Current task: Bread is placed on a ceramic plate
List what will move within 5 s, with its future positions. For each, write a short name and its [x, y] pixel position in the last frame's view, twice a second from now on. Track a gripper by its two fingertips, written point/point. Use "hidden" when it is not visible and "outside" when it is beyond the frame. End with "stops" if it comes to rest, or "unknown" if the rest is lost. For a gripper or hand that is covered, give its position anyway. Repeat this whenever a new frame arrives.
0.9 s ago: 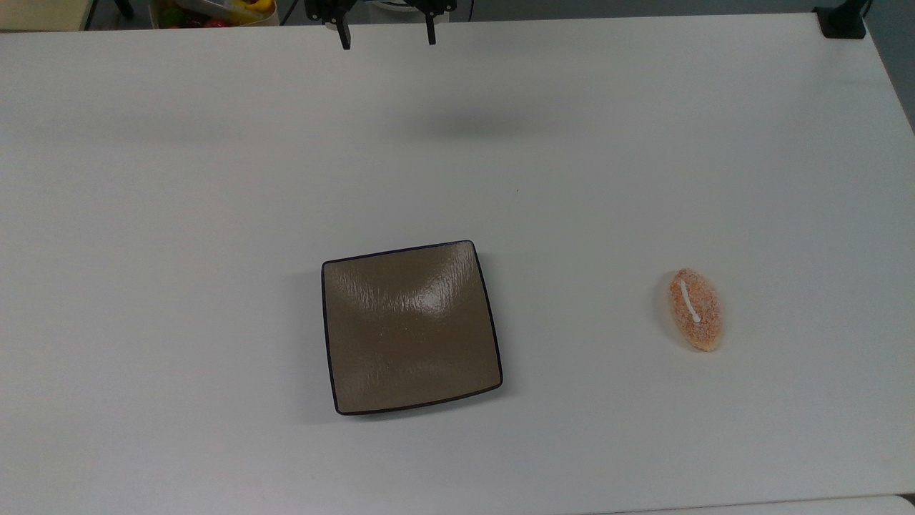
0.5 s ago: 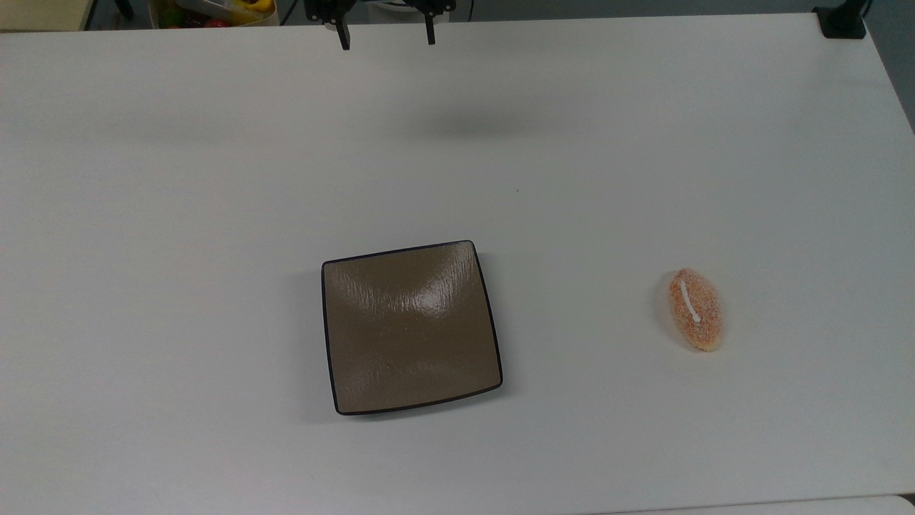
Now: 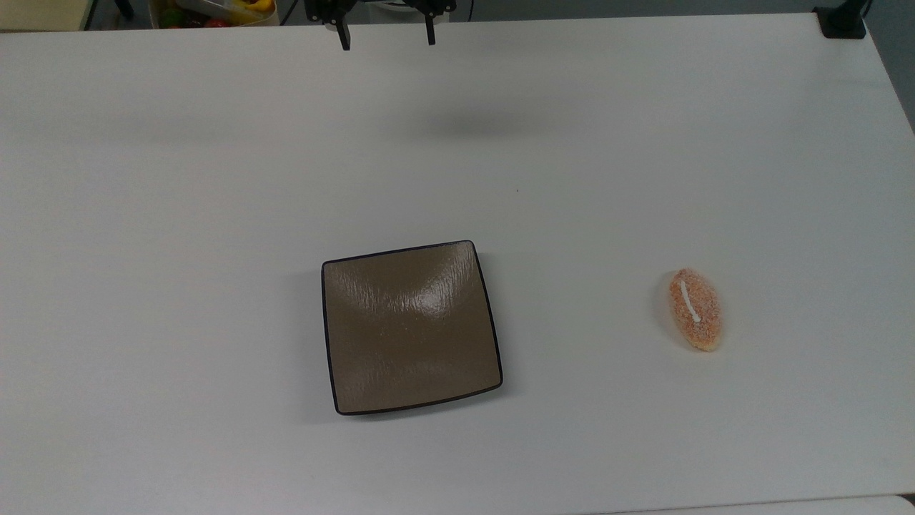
gripper: [351, 47]/[427, 42] [345, 51]/[421, 39] [339, 54]/[414, 39] [412, 80]/[492, 64] [561, 167]/[642, 152] [645, 235]/[722, 221] [671, 284]/[741, 271] [684, 299]/[747, 285] [675, 308]/[736, 297] [682, 316]/[715, 309] [688, 316]/[711, 312]

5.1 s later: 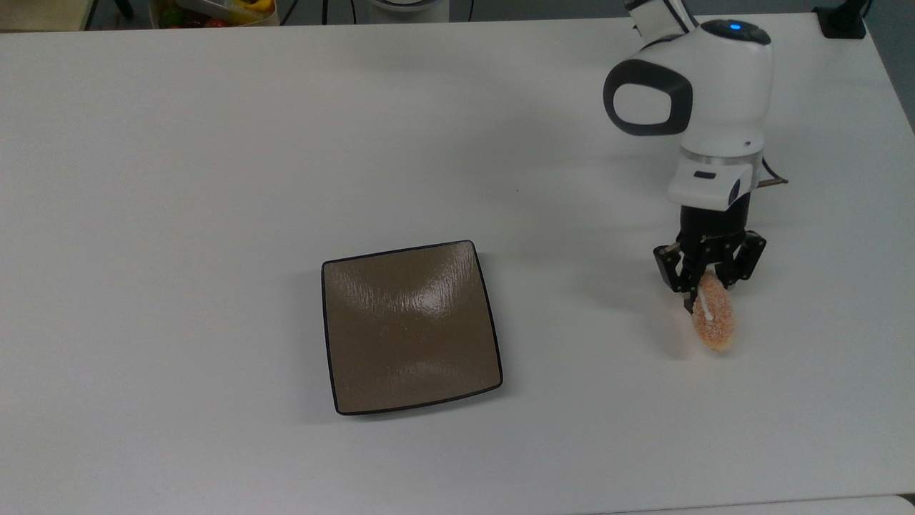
oval bread roll: [712, 310] [695, 275] [609, 242] [457, 250] [393, 280] [402, 316] [411, 335] stops
gripper: [694, 314]/[717, 310] [691, 276]/[721, 274] [597, 241]/[629, 240] [440, 244]/[471, 242] [377, 278]/[405, 276] [388, 323]/[415, 320] [392, 333]/[430, 329] [378, 329]/[442, 321] [370, 254]/[445, 254] [362, 57]/[443, 68] outside

